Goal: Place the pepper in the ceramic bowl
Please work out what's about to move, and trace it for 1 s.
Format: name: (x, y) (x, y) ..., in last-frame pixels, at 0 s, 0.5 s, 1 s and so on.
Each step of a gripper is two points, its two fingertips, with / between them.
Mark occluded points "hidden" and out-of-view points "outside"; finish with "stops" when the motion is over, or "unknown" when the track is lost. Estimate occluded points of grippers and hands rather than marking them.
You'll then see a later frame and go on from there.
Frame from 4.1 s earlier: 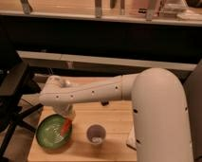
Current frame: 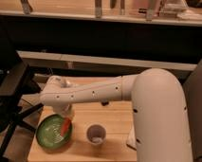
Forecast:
robot's right gripper: (69, 118)/(66, 117) (69, 118)/(66, 117) (71, 120)/(59, 118)

